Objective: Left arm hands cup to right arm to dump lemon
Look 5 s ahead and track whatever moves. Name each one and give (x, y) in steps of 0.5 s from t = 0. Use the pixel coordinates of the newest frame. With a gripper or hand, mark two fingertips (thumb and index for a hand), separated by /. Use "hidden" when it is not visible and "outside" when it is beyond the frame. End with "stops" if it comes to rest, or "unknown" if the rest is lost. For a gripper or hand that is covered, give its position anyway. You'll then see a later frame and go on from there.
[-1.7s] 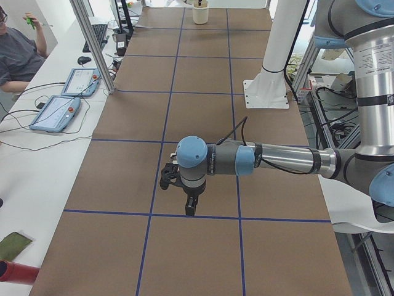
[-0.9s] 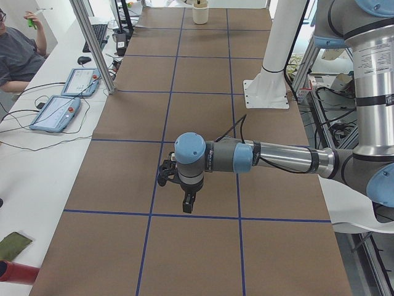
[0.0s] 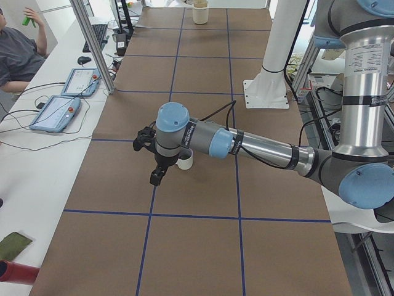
white mug: (183, 160) (183, 160) (183, 160) (183, 160) (184, 159) (184, 159) (184, 158) (179, 140) (172, 116) (166, 96) (162, 80)
green-handled stick: (41, 13) (40, 16) (39, 18) (38, 21) (37, 18) (36, 15) (34, 12) (34, 14) stops
person's hand: (26, 16)/(23, 11) (26, 16)/(23, 11) (26, 15)/(22, 11) (26, 15)/(22, 11) (24, 16)/(20, 12) (23, 18)/(18, 14) (21, 19)/(16, 16) stops
robot's left gripper: (158, 183)/(170, 164) (159, 176)/(169, 157) (169, 172)/(174, 154) (178, 167)/(181, 151) (184, 166)/(187, 151) (184, 166)/(186, 158) (184, 161)/(185, 160) (185, 146)/(185, 145) (175, 121)/(175, 120) (169, 94)/(169, 93) (165, 75)/(164, 74)
robot's right gripper: outside (186, 6)/outside (187, 17)/(181, 12) (186, 18)/(181, 13) (186, 18)/(181, 13) (186, 18)/(181, 13) (186, 18)/(181, 13) (183, 18)/(178, 12) (178, 19)/(170, 14) (175, 28)/(168, 22) (176, 43)/(167, 35)

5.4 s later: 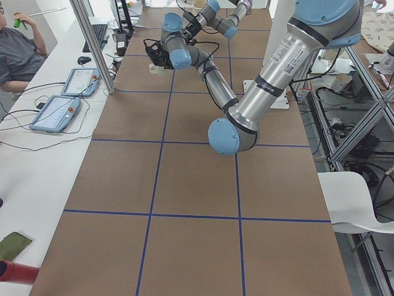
white mug: (159, 67) (162, 65) (165, 62) (168, 60) (171, 58) (173, 56) (174, 55) (175, 55) stops
robot's left gripper: (166, 68)/(166, 67) (167, 62)/(167, 61) (170, 61)/(170, 60) (174, 60)/(174, 60) (177, 58)/(177, 58) (179, 57)/(178, 56) (180, 56)/(180, 55) (181, 55)/(181, 55) (182, 54)/(181, 54) (184, 54)/(184, 54) (185, 54)/(184, 54)

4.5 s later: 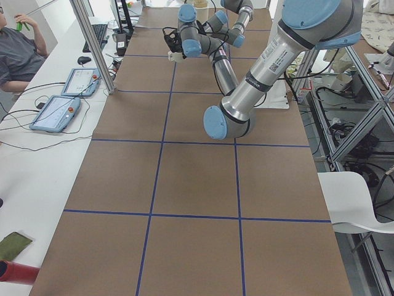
white mug: (177, 55) (178, 54) (178, 54) (176, 51) (171, 44) (166, 37) (171, 26) (177, 15) hidden hidden hidden
green-handled stick: (32, 12) (34, 16) (36, 19) (36, 20) (32, 19) (29, 17) (32, 19) (36, 21) (37, 19) (36, 15) (35, 13)
robot's left gripper: (184, 54)/(184, 54) (185, 54)/(185, 53) (186, 54)/(185, 52) (188, 58)/(182, 45) (179, 76)/(174, 61) (172, 108)/(170, 92) (165, 142)/(170, 126) (163, 152)/(170, 136) (160, 164)/(169, 147) stops
robot's right gripper: (182, 57)/(174, 47) (182, 57)/(174, 47) (182, 57)/(174, 47) (182, 57)/(174, 48) (177, 51)/(170, 42) (169, 43)/(164, 36) (167, 33)/(163, 27) (176, 20)/(173, 15) (186, 9)/(184, 5) outside outside

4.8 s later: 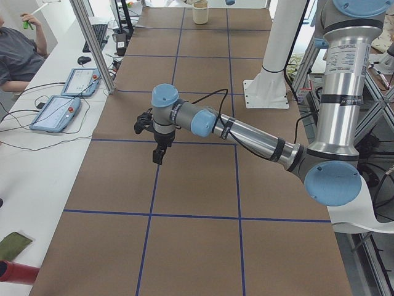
green-handled stick: (36, 12) (33, 15) (30, 18) (27, 21) (34, 20) (40, 19) (34, 15) (32, 16) (34, 20) (34, 22) (31, 23)

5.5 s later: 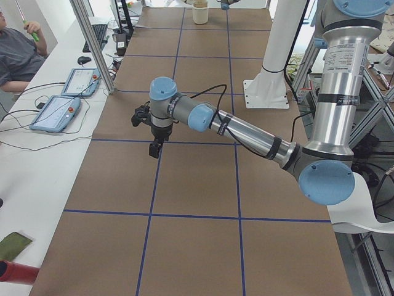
white mug: hidden hidden hidden hidden hidden hidden hidden hidden (179, 7) (171, 22) (163, 37)
person's hand: (25, 27)/(25, 23) (24, 22)/(23, 15) (24, 21)/(22, 14) (25, 24)/(24, 18) (26, 26)/(25, 22) (26, 28)/(27, 23) stops
robot's left gripper: (156, 157)/(166, 141) (156, 156)/(165, 141) (156, 157)/(165, 141) (156, 157)/(166, 141) (157, 158)/(166, 142) (158, 159)/(167, 143) (158, 159)/(167, 143) (158, 158)/(167, 142) (158, 156)/(166, 140) (154, 144)/(161, 128) (154, 123)/(158, 108)
robot's right gripper: outside outside outside outside outside outside outside outside (177, 3)/(174, 3) (172, 24)/(166, 20) (165, 43)/(159, 38)

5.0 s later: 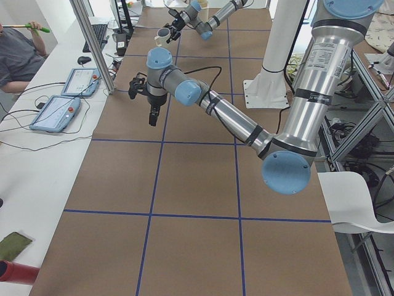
white mug: (163, 37) (159, 44) (154, 51) (153, 57) (155, 61) (157, 62) (159, 64) stops
robot's left gripper: (154, 125)/(158, 109) (159, 102)/(161, 87) (160, 84)/(159, 69) (159, 76)/(157, 62) (158, 72)/(153, 58) (158, 69)/(151, 56) (160, 68)/(154, 55) (163, 67)/(159, 54) (168, 68)/(164, 57) (168, 67)/(166, 61) (168, 67)/(166, 62)
robot's right gripper: (166, 42)/(159, 37) (157, 48)/(150, 43) (152, 54)/(145, 48) (155, 61)/(149, 53) (159, 65)/(152, 56) (161, 66)/(156, 57) stops

